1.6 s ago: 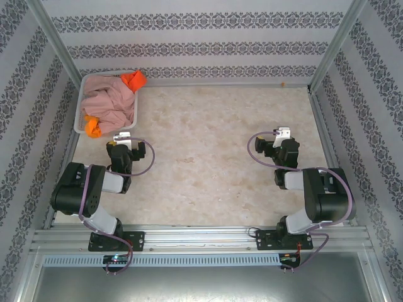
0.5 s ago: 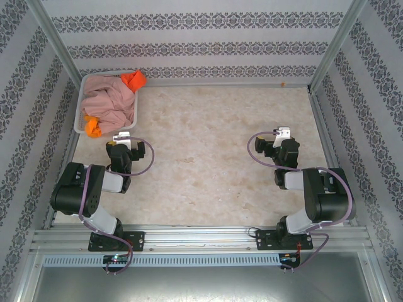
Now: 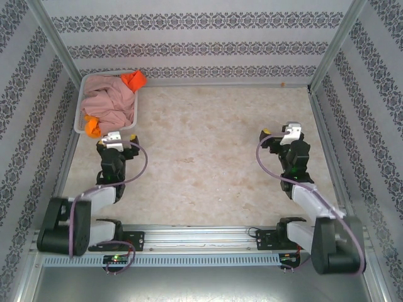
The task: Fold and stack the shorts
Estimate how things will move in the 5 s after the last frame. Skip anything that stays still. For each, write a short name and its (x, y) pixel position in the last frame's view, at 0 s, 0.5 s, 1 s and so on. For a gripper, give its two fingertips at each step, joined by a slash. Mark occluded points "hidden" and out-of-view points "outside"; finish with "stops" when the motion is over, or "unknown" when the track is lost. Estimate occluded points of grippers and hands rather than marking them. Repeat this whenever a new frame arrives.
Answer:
pink shorts: (108, 103) (108, 103) (108, 103) (108, 103) (111, 102) (113, 100) (117, 86) (176, 93) (219, 139) (225, 151) (228, 154)
robot's left gripper: (107, 139)/(130, 136) (86, 108)/(113, 100) (96, 101)/(118, 95) (109, 117)/(125, 111) (117, 114)/(117, 114) (100, 75)/(100, 75) (95, 34)/(96, 34) (179, 34)/(180, 34) (210, 113)/(228, 125) (167, 108)/(188, 109) (187, 123)/(202, 117)
robot's right gripper: (266, 129)/(289, 130) (261, 141)/(282, 143) (254, 141)/(272, 143) (248, 144)/(266, 146) (247, 145)/(265, 146) (247, 145)/(265, 147) (247, 144)/(264, 145) (248, 139)/(267, 141) (254, 140)/(274, 143) (236, 137)/(258, 133) (255, 159)/(277, 166)

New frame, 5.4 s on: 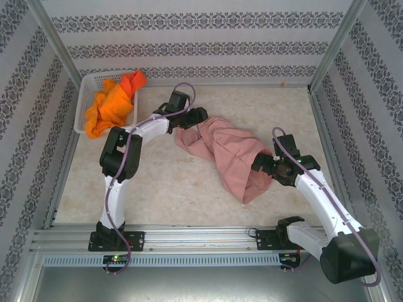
pink shorts: (229, 155) (229, 154) (188, 113) (200, 121) (212, 127) (212, 127) (212, 127) (211, 124) (198, 113) (180, 111) (181, 115)
robot's left gripper: (196, 121)/(206, 117) (202, 120)/(202, 120) (172, 52)/(173, 52) (239, 109)/(248, 111) (195, 104)/(215, 107) (203, 118)/(219, 125) (208, 118)/(220, 127) (212, 130)/(212, 130) (192, 98)/(193, 98) (168, 64)/(169, 64) (219, 78)/(219, 79)
robot's right gripper: (256, 165)/(277, 175) (256, 161)/(277, 171) (254, 158)/(275, 166) (262, 145)/(284, 152) (256, 146)/(274, 157) (258, 141)/(268, 158) (255, 143)/(261, 157) (257, 143)/(257, 144) (241, 90)/(241, 90) (196, 41)/(196, 41) (215, 36)/(215, 36)

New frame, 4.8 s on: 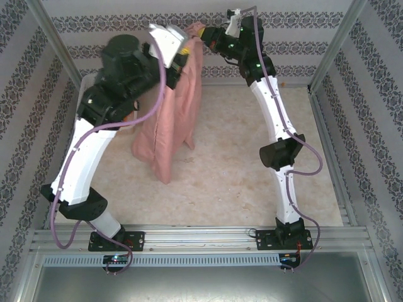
pink shorts: (170, 108) (202, 128) (216, 142) (221, 147) (221, 147) (221, 147) (221, 147) (215, 145) (211, 145) stops
robot's left gripper: (184, 48)/(185, 49) (254, 135)/(255, 136) (265, 151)/(279, 172) (190, 148)/(209, 154) (166, 169)/(184, 168) (161, 175)/(175, 174) (168, 177)/(169, 177) (154, 172)/(154, 172) (149, 196)/(152, 195) (144, 189)/(158, 181) (149, 198)/(159, 191)
robot's right gripper: (201, 33)/(201, 33) (241, 74)/(242, 75) (269, 97)/(283, 106) (234, 121)/(250, 130) (237, 132)/(253, 142) (238, 131)/(253, 141) (239, 133)/(253, 144) (239, 131)/(253, 143) (238, 120)/(251, 132) (254, 114)/(269, 127) (263, 157)/(277, 173)

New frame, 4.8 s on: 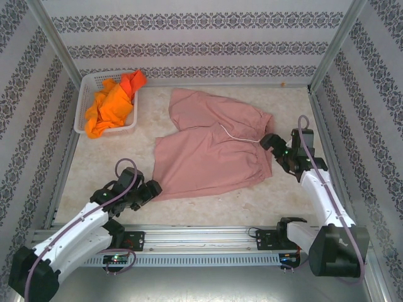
pink shorts: (211, 146) (211, 146) (211, 146) (211, 145) (211, 140) (204, 105) (200, 67) (199, 103) (197, 109) (197, 102) (195, 103)
robot's left gripper: (146, 199)/(159, 190) (155, 193)/(156, 192) (156, 190)/(156, 189) (156, 189)/(157, 188) (155, 176)/(156, 176) (136, 81)/(136, 80) (90, 6)/(90, 6) (123, 48)/(123, 48) (128, 26)/(128, 25) (103, 7)/(103, 7) (131, 106)/(131, 106)
robot's right gripper: (264, 141)/(278, 156) (264, 172)/(275, 185) (263, 169)/(271, 179) (263, 170)/(269, 178) (268, 164)/(268, 164) (281, 85)/(281, 85) (291, 32)/(291, 32) (266, 83)/(266, 83) (247, 47)/(247, 47) (279, 40)/(279, 40) (261, 117)/(261, 117)

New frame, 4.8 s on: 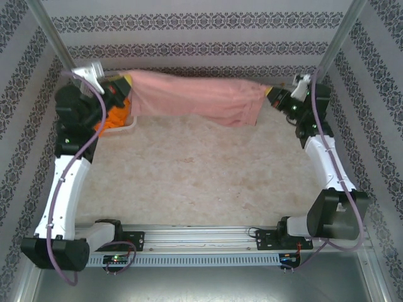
pink shorts: (196, 98) (192, 111) (187, 124) (186, 128) (189, 121) (194, 119) (197, 121) (197, 123) (199, 132) (201, 142) (201, 147)
robot's left gripper: (128, 75)/(128, 75) (123, 114)/(124, 114) (133, 110)/(133, 110) (139, 89)/(139, 89) (147, 76)/(147, 76) (147, 62)/(162, 55) (163, 96)/(179, 89) (170, 129)/(185, 121) (168, 146)/(183, 138) (163, 145)/(178, 137) (149, 147)/(161, 143)
robot's right gripper: (268, 90)/(268, 90) (248, 149)/(248, 149) (249, 161)/(249, 162) (259, 138)/(259, 138) (259, 126)/(259, 126) (262, 100)/(270, 115) (224, 110)/(236, 123) (227, 129)/(239, 141) (239, 137)/(251, 150) (249, 144)/(261, 157) (229, 132)/(244, 142)

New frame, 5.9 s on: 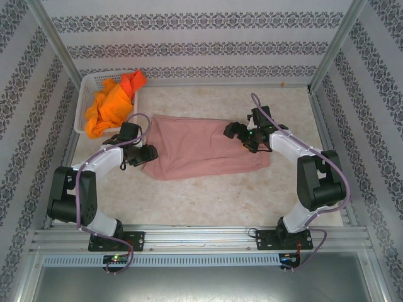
pink shorts: (201, 147) (201, 148) (201, 150) (201, 150) (201, 150) (201, 150) (194, 152) (187, 155) (184, 155) stops
robot's left gripper: (145, 159)/(155, 156) (150, 163)/(150, 163) (142, 172)/(143, 172) (137, 138)/(154, 131) (200, 128)/(215, 127) (254, 131)/(256, 131) (243, 155)/(244, 154) (227, 162)/(227, 162) (227, 162)/(227, 162) (226, 161)/(227, 161) (195, 126)/(207, 124)
robot's right gripper: (226, 134)/(242, 145) (226, 135)/(241, 146) (229, 139)/(244, 151) (239, 123)/(255, 132) (260, 128)/(276, 139) (266, 131)/(281, 142) (265, 137)/(278, 146) (243, 153)/(255, 159) (234, 160)/(245, 165) (236, 162)/(240, 163) (245, 156)/(246, 156)

